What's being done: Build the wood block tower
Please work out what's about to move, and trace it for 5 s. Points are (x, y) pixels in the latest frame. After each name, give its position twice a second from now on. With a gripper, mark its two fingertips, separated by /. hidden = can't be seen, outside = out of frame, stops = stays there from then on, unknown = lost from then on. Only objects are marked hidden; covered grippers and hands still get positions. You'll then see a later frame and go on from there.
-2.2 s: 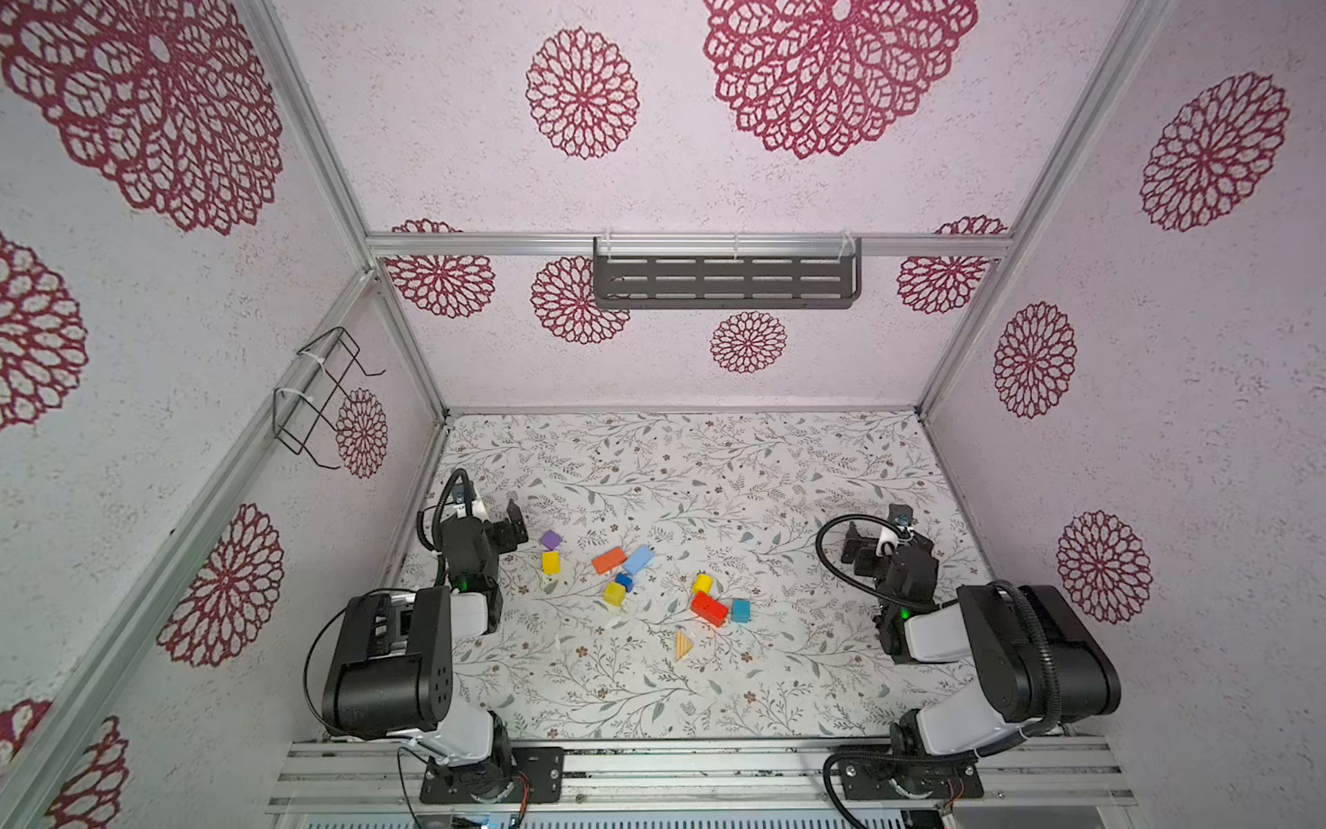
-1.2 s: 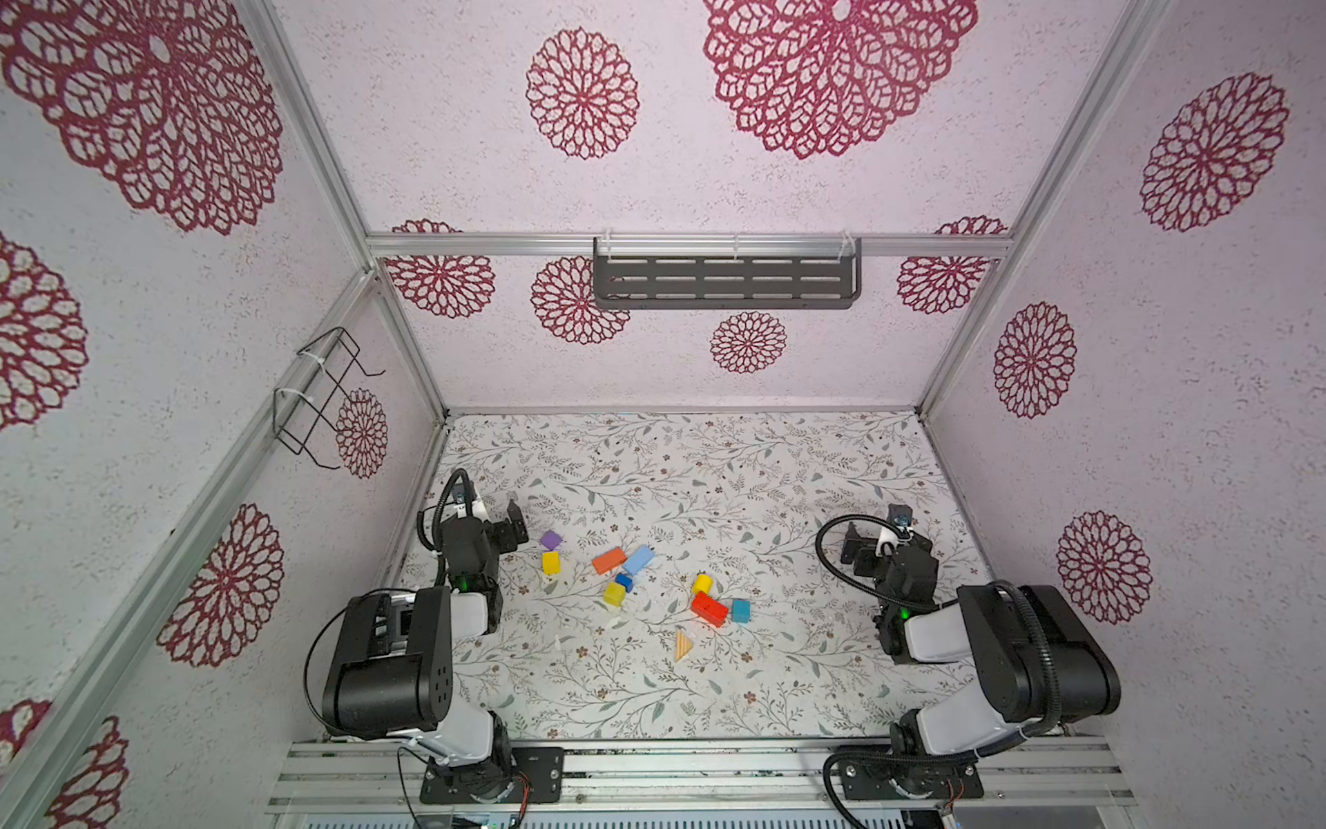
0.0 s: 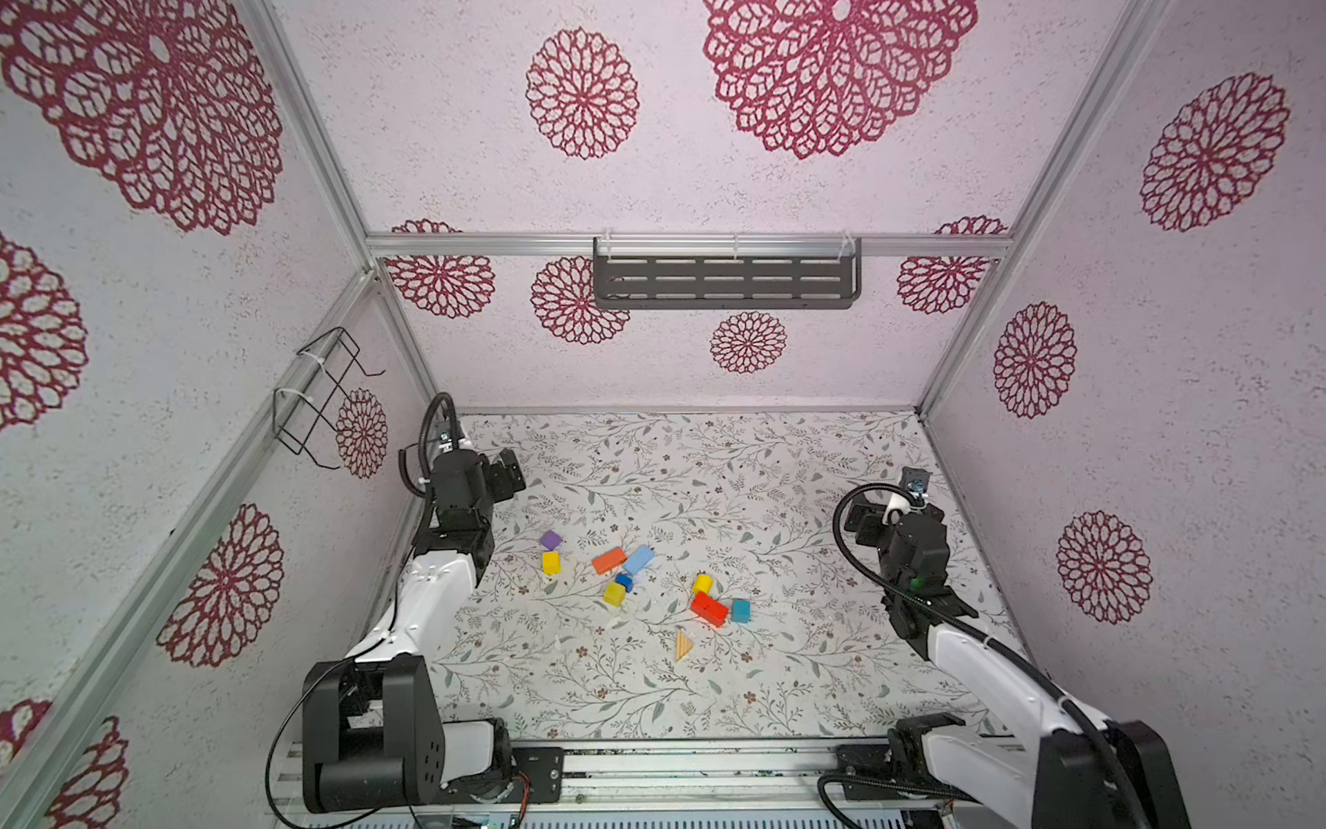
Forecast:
robot's left gripper: (455, 468)/(508, 453) (493, 466)/(554, 453) (508, 530)/(563, 507) (537, 549)/(584, 525) (545, 572)/(587, 547) (539, 585)/(582, 559) (538, 591)/(581, 565) (531, 598)/(575, 572) (532, 608)/(577, 583) (541, 607)/(586, 582) (549, 579)/(597, 557)
robot's right gripper: (860, 487)/(912, 494) (847, 497)/(894, 500) (803, 540)/(833, 532) (742, 596)/(769, 578) (716, 595)/(746, 569) (704, 611)/(728, 586) (698, 616)/(721, 591) (700, 619)/(718, 600) (696, 608)/(707, 598) (681, 585)/(694, 578) (729, 545)/(745, 541)

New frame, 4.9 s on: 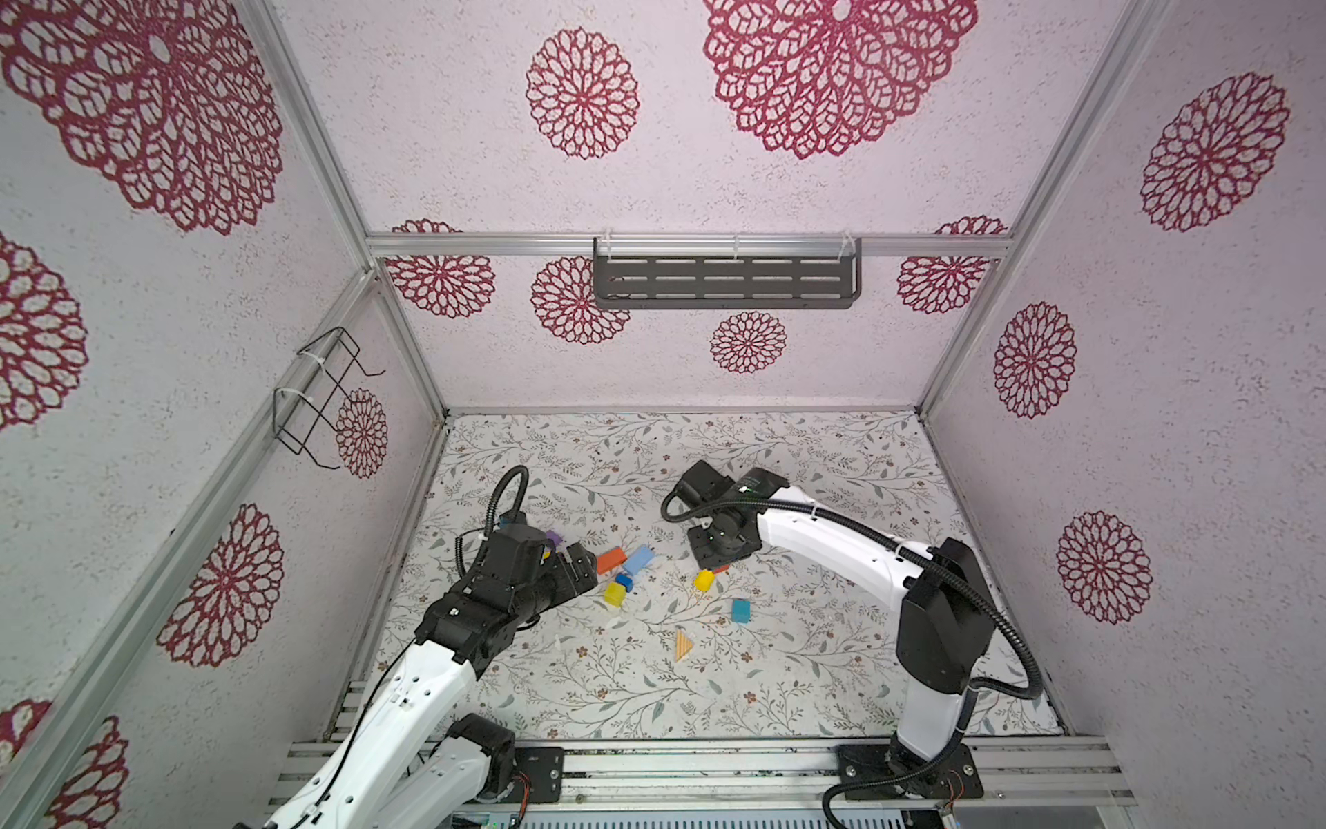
yellow cube: (613, 593) (613, 593) (613, 593) (613, 593) (613, 593) (613, 593) (613, 593) (613, 593) (617, 582) (621, 570) (640, 568)
robot's left gripper: (549, 583)/(596, 560) (544, 555)/(595, 533) (550, 558)/(602, 538) (561, 561)/(609, 550) (580, 564)/(618, 565) (597, 572)/(638, 583) (601, 583)/(633, 594) (601, 589)/(631, 600) (600, 593)/(624, 600) (604, 588)/(622, 593) (624, 532)/(645, 534)
robot's right gripper: (706, 555)/(721, 550) (765, 525)/(779, 523) (757, 527)/(771, 527) (752, 529)/(768, 528) (750, 525)/(776, 523) (774, 541)/(811, 539) (783, 538)/(820, 535) stops

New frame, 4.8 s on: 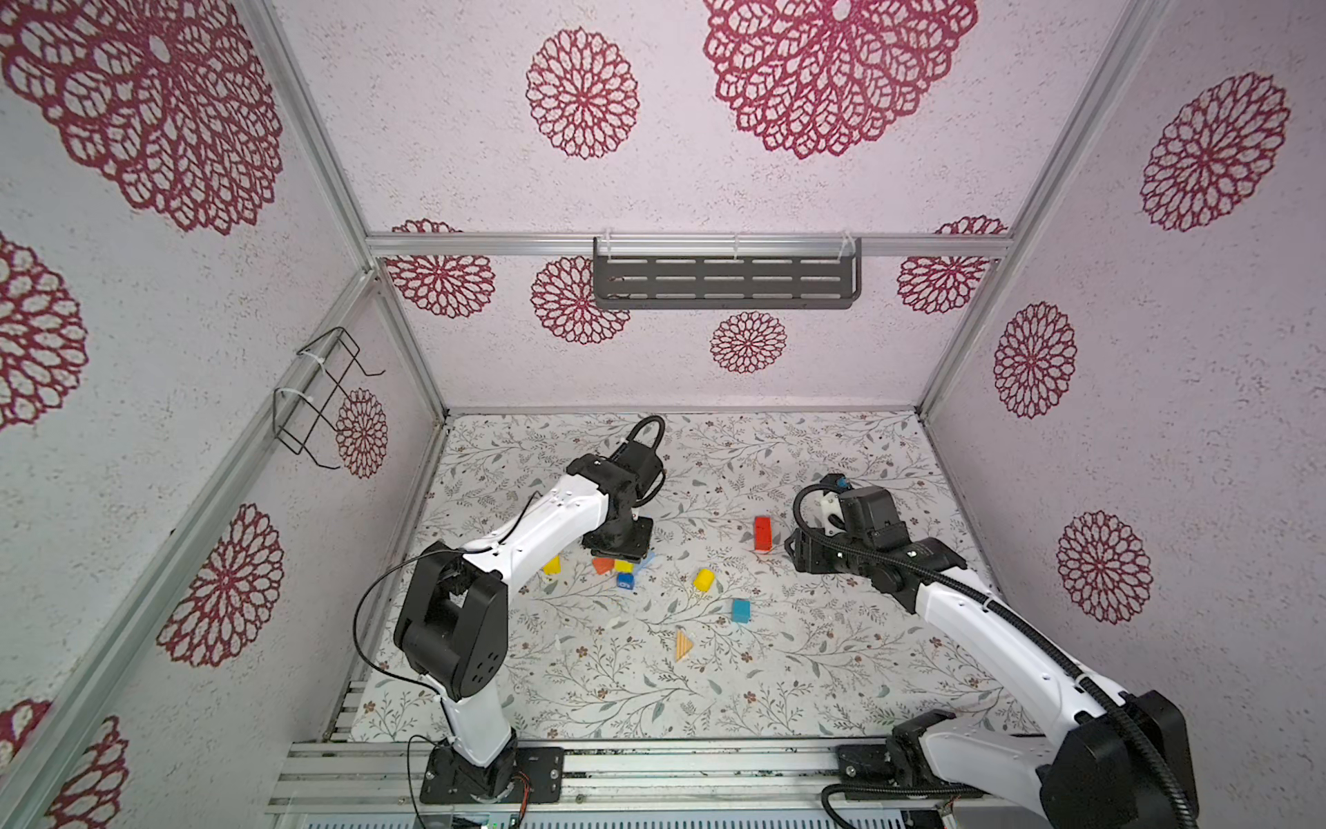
yellow cube: (624, 564) (665, 574) (665, 574) (665, 574) (665, 574) (670, 571) (695, 538) (720, 514) (733, 519) (742, 522) (745, 526)
dark blue cube: (624, 578) (607, 628) stops
robot's left gripper: (614, 554)/(635, 558) (641, 526)/(663, 529) (627, 548)/(663, 551) (650, 564)/(685, 566) (656, 574)/(682, 575) (663, 572)/(679, 573) (687, 525)/(703, 525) (714, 510)/(729, 509) (728, 518)/(742, 516) (735, 521)/(750, 519) (735, 523)/(759, 520)

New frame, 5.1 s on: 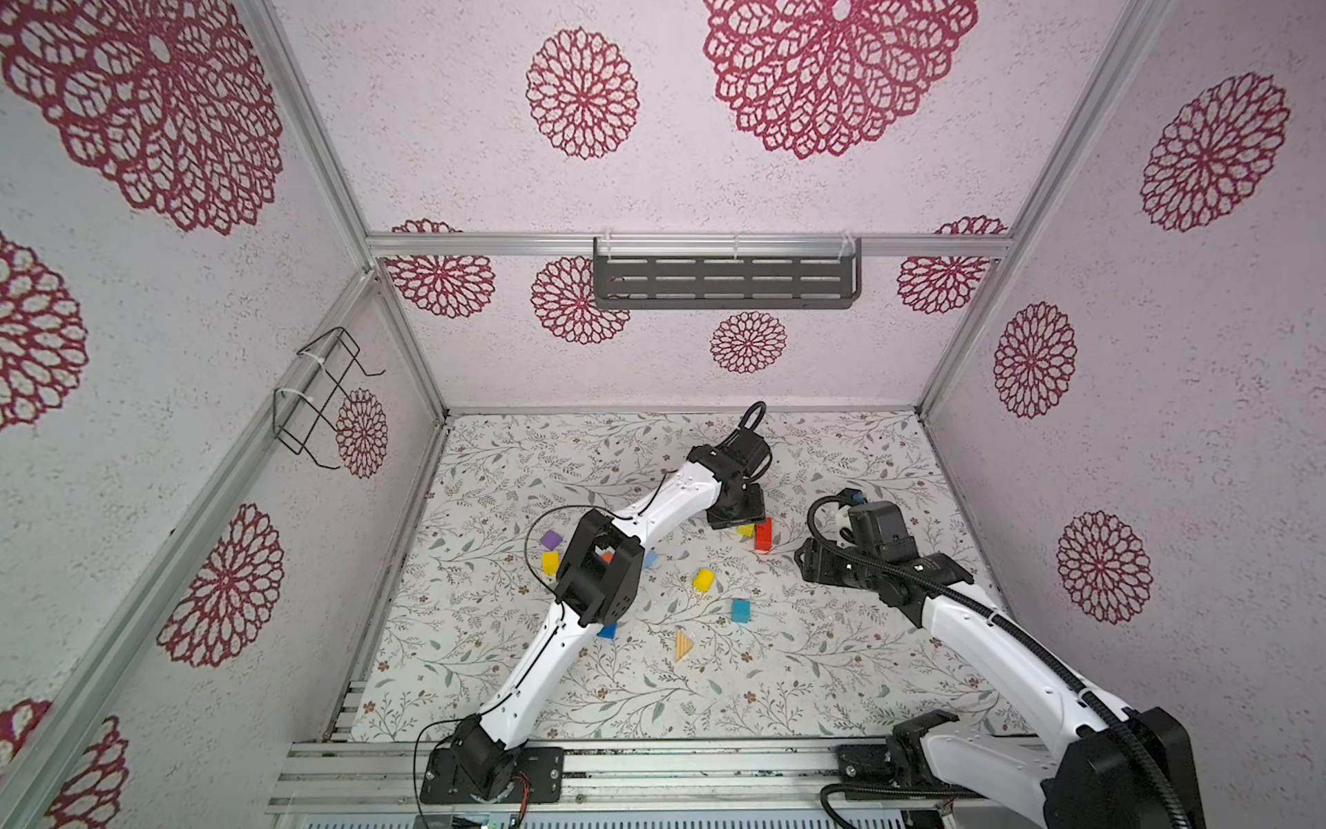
robot's left gripper: (733, 524)/(761, 519) (721, 511)/(733, 509) (724, 511)/(730, 509) (731, 519)/(737, 518) (737, 524)/(743, 523) (732, 525)/(742, 523) (688, 512)/(733, 504) (630, 563)/(682, 557) (592, 585)/(647, 580) (576, 598)/(631, 595) (577, 600)/(632, 596)
robot's right gripper: (796, 553)/(828, 556) (803, 555)/(805, 555) (785, 537)/(786, 537) (779, 527)/(779, 527) (776, 525)/(776, 526) (778, 524)/(781, 525) (768, 526)/(792, 528) (749, 575)/(786, 577) (731, 604)/(755, 605) (713, 596)/(739, 598) (718, 609)/(745, 611)

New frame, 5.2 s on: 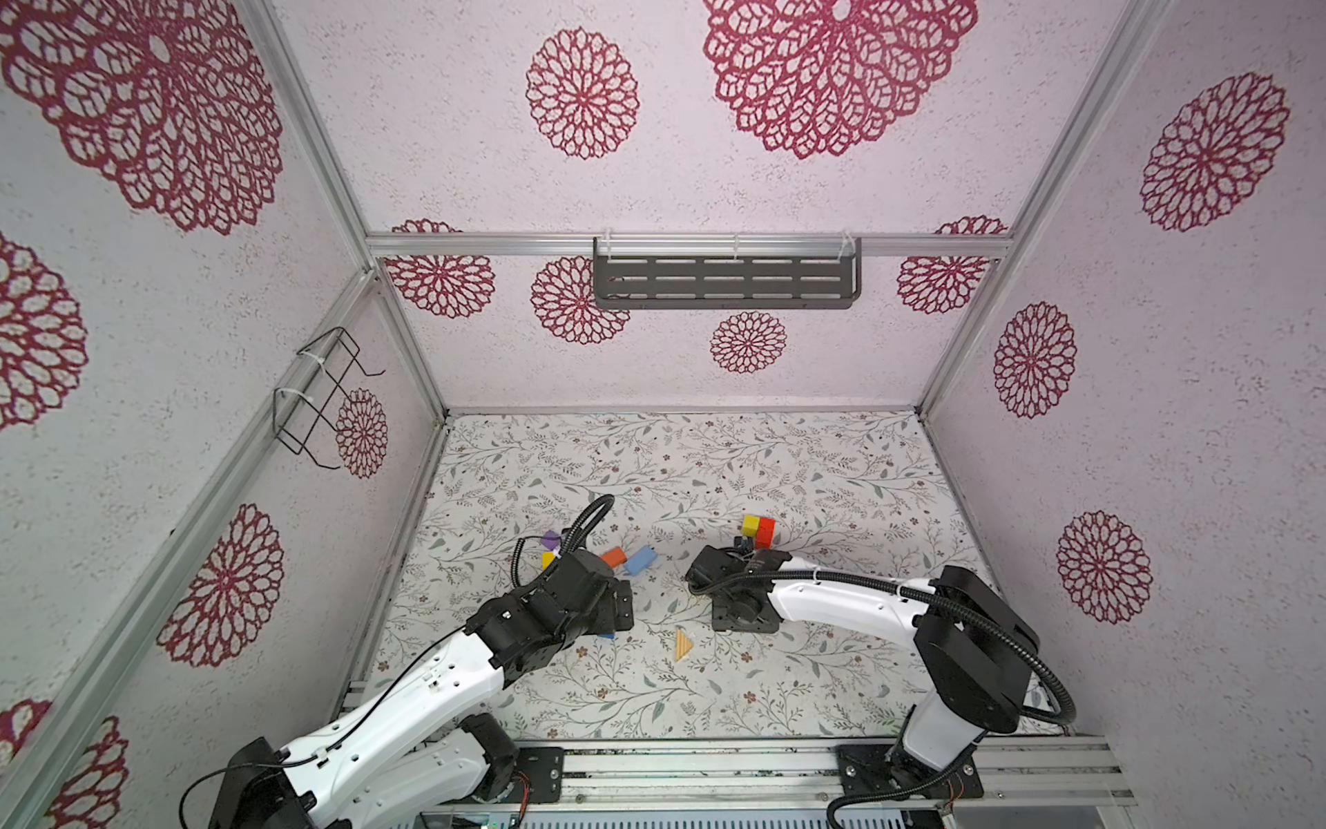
robot's left gripper: (577, 601)/(631, 596) (576, 600)/(631, 595) (576, 603)/(631, 597) (576, 605)/(631, 599) (576, 605)/(631, 600) (578, 608)/(632, 604) (580, 610)/(634, 607) (580, 609)/(634, 606) (609, 581)/(648, 579) (682, 542)/(683, 542) (711, 534)/(712, 534)
robot's right gripper: (722, 612)/(751, 614) (731, 605)/(757, 608) (733, 602)/(747, 603) (730, 581)/(744, 583) (729, 546)/(742, 549) (739, 533)/(752, 536) (744, 530)/(756, 533) (738, 528)/(763, 533) (755, 521)/(767, 524) (799, 525)/(800, 525) (795, 534)/(795, 534)

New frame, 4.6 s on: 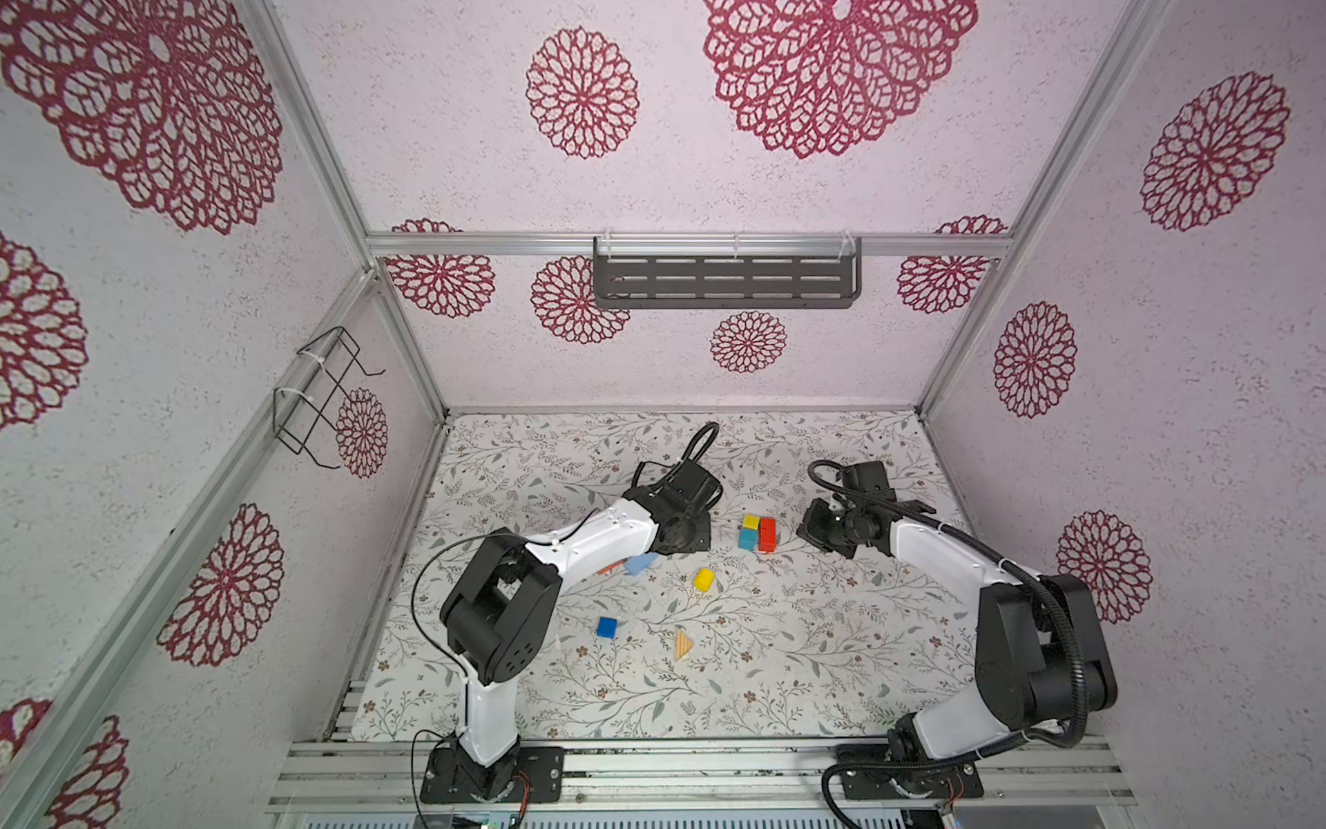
robot's left gripper: (689, 537)/(690, 537) (715, 532)/(716, 532) (729, 528)/(730, 528) (737, 530)/(738, 530) (741, 531)/(742, 531) (740, 531)/(741, 531) (737, 524)/(738, 524) (739, 521)/(741, 521) (739, 521)/(740, 521) (702, 510)/(712, 508) (619, 523)/(671, 513)
robot's right gripper: (799, 527)/(799, 527) (795, 537)/(795, 537) (792, 539)/(793, 539) (786, 538)/(787, 539) (776, 537)/(776, 537) (775, 536)/(775, 536) (777, 526)/(778, 526) (776, 528)/(776, 528) (774, 528)/(775, 528) (780, 514)/(794, 518) (765, 529)/(796, 530)

